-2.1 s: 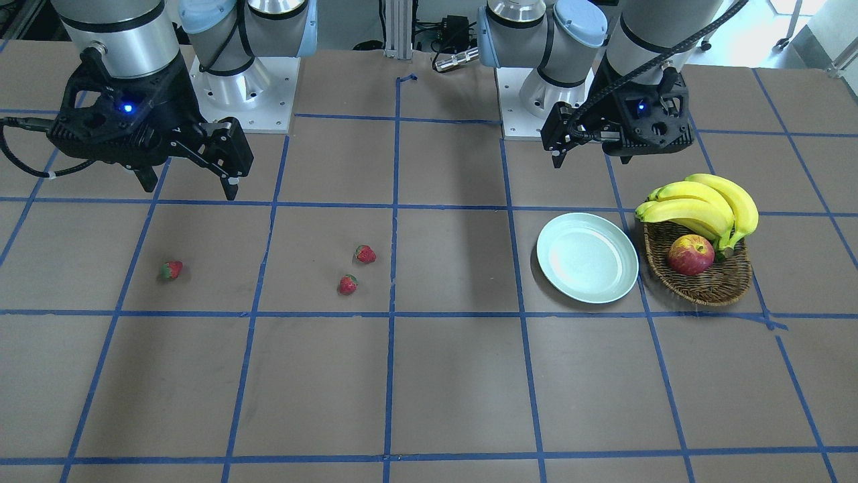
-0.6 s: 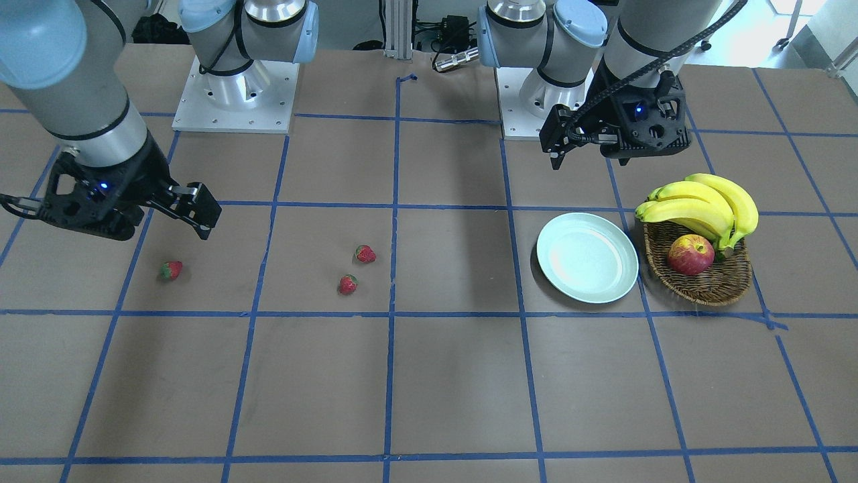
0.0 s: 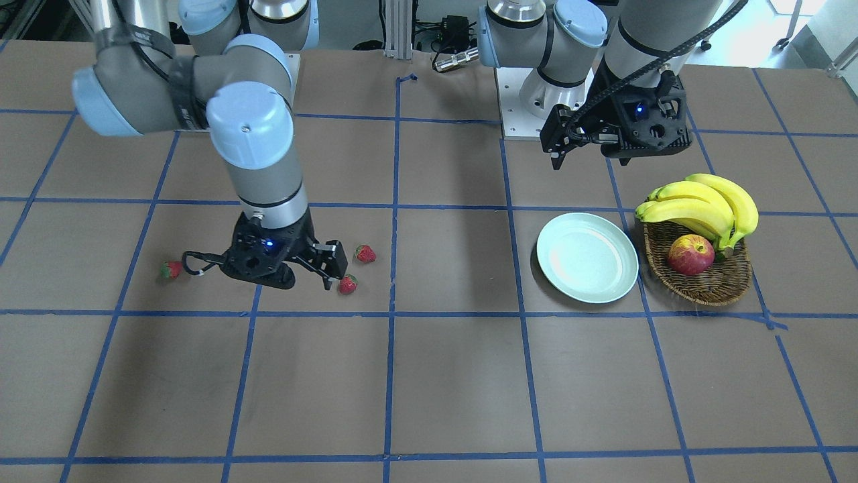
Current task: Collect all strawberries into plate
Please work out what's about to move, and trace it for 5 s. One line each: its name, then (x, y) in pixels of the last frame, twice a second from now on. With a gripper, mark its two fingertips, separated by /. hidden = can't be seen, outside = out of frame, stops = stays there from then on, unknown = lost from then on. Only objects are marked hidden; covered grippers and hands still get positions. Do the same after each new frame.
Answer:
red strawberry: (347, 284) (347, 284) (347, 284) (347, 284) (352, 283) (384, 273) (410, 264) hidden hidden hidden (417, 256)
robot's right gripper: (327, 284)/(274, 273) (363, 298)/(318, 282) (370, 290)/(331, 276) (366, 291)/(334, 279) (352, 290)/(337, 285) (361, 293)/(345, 289) (434, 258)/(418, 259) (448, 250)/(431, 253) (438, 253)/(393, 261) (372, 250)/(324, 257) (370, 252)/(325, 259)

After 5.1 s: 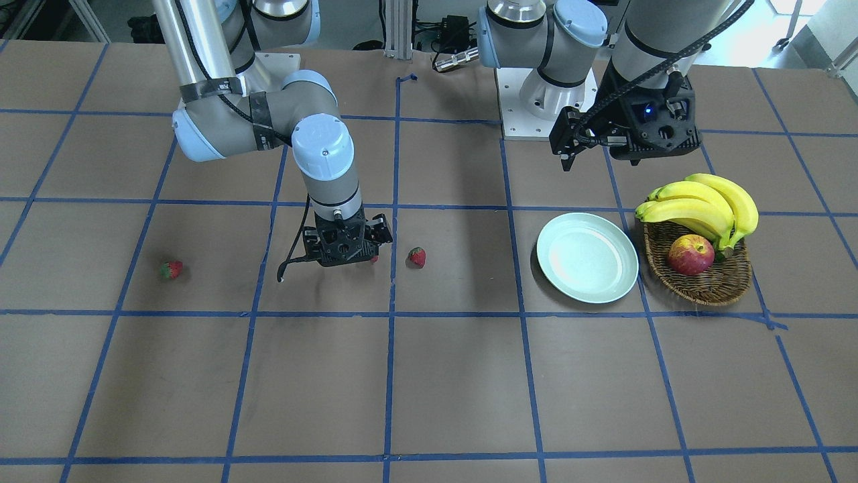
red strawberry: (369, 254) hidden (318, 231) (319, 232) (320, 233) (322, 235) (323, 235) (341, 239) (390, 252) (424, 262) (437, 270)
robot's right gripper: (375, 252)/(330, 260) (382, 252)/(338, 260) (373, 254)/(329, 262) (343, 254)/(298, 257) (323, 240)/(278, 240) (332, 237)/(289, 237) (334, 236)/(304, 235) (334, 239)/(318, 239) (393, 252)/(376, 252) (445, 260)/(428, 259) (458, 263)/(430, 262)

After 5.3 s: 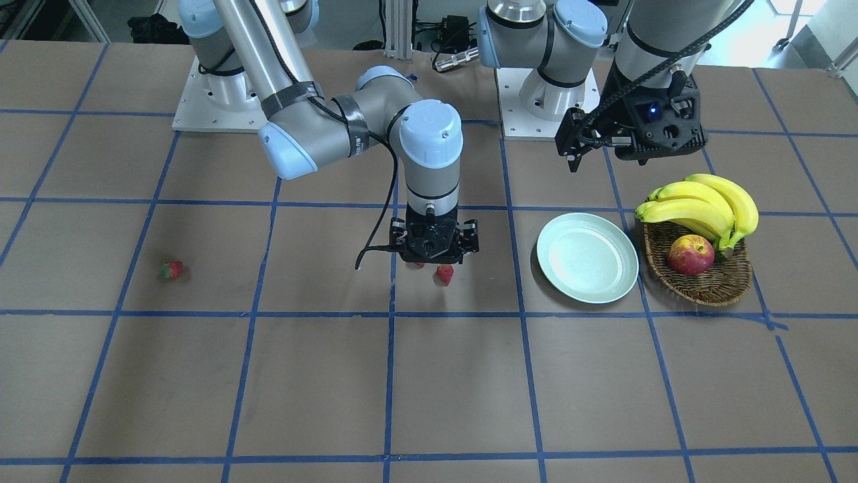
red strawberry with green top: (172, 270) (172, 270) (172, 270) (172, 270) (172, 270) (172, 269) (172, 268) (206, 268) (300, 271) (395, 275) (411, 281)
robot's right gripper: (454, 261)/(410, 259) (333, 268)/(281, 262) (221, 269)/(174, 253) (198, 273)/(156, 255) (196, 278)/(156, 261) (190, 277)/(159, 264) (183, 274)/(167, 268) (213, 274)/(196, 270) (358, 274)/(342, 270) (408, 278)/(393, 273) (423, 284)/(408, 278)

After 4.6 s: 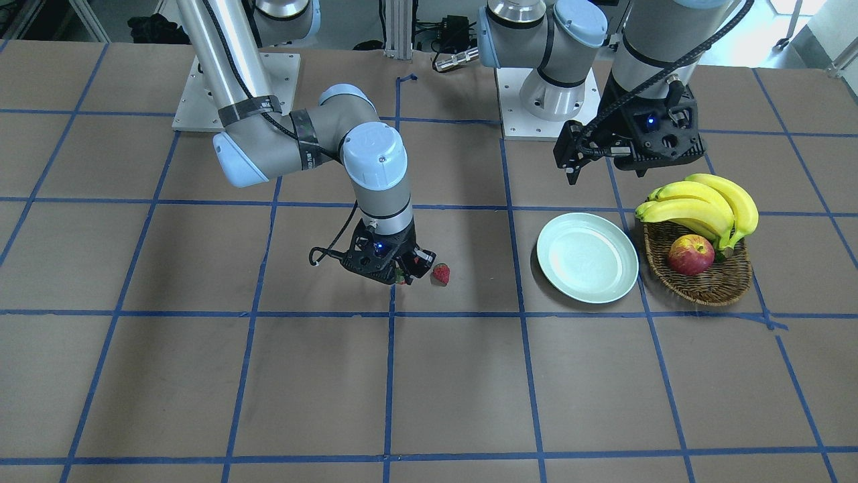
robot's left gripper: (635, 173)/(573, 180) (634, 172)/(573, 180) (635, 172)/(573, 180) (636, 172)/(574, 180) (636, 173)/(574, 180) (634, 179)/(573, 186) (633, 181)/(572, 188) (635, 189)/(574, 196) (591, 222)/(535, 225) (551, 239)/(498, 238) (521, 247)/(472, 247)
robot's right gripper: (410, 279)/(395, 274) (423, 284)/(409, 279) (434, 286)/(399, 273) (387, 280)/(341, 267) (255, 254)/(196, 246) (227, 206)/(153, 201) (221, 190)/(142, 191) (217, 187)/(137, 189) (217, 183)/(137, 186) stops

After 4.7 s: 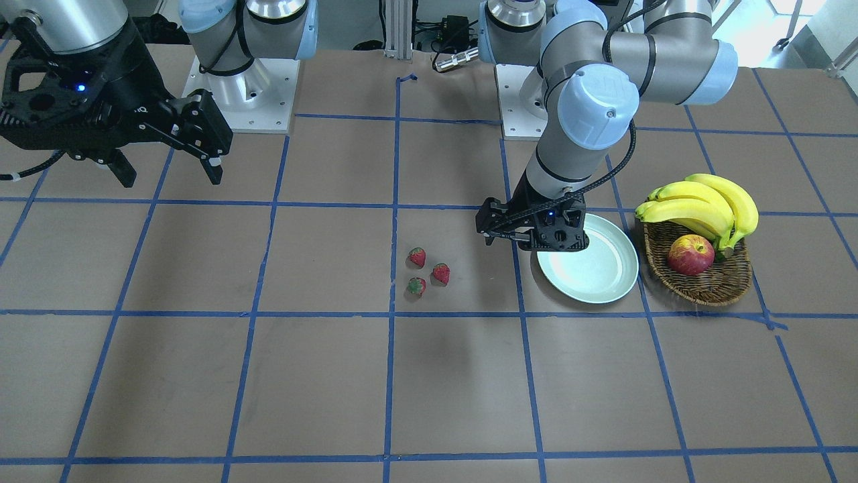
red strawberry: (441, 274) (441, 274) (441, 274) (441, 274) (443, 273) (447, 273) (454, 275) (485, 288) (579, 281) (583, 263) (586, 246)
robot's left gripper: (540, 242)/(489, 241) (513, 252)/(465, 252) (493, 256)/(450, 263) (476, 255)/(435, 266) (468, 261)/(430, 271) (461, 264)/(428, 273) (451, 270)/(437, 273) (484, 286)/(469, 290) (580, 276)/(564, 279) (598, 256)/(583, 259) (603, 253)/(588, 255)

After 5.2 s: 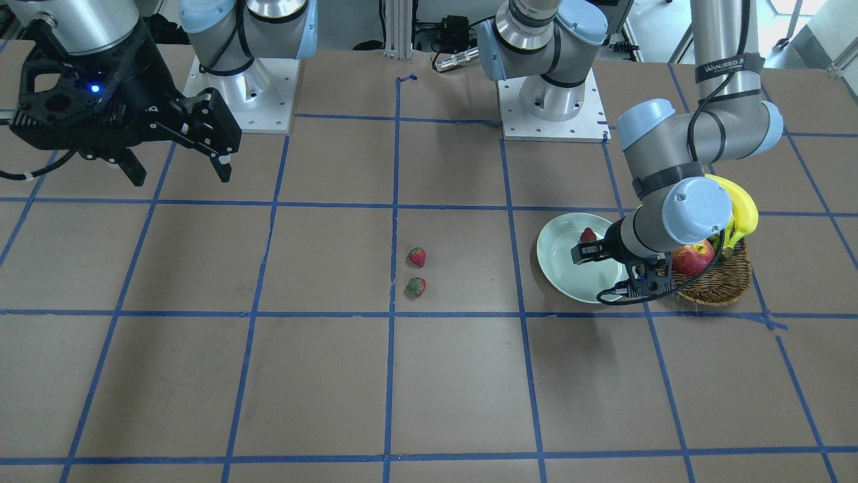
red strawberry: (587, 237) hidden hidden hidden (568, 228) stops
robot's left gripper: (608, 255)/(579, 259) (600, 273)/(557, 278) (533, 286)/(486, 284) (458, 284)/(411, 276) (440, 290)/(396, 281) (431, 290)/(400, 284) (423, 291)/(408, 288) (488, 301)/(472, 300) (592, 282)/(576, 283) (604, 258)/(589, 259) (623, 263)/(584, 266)

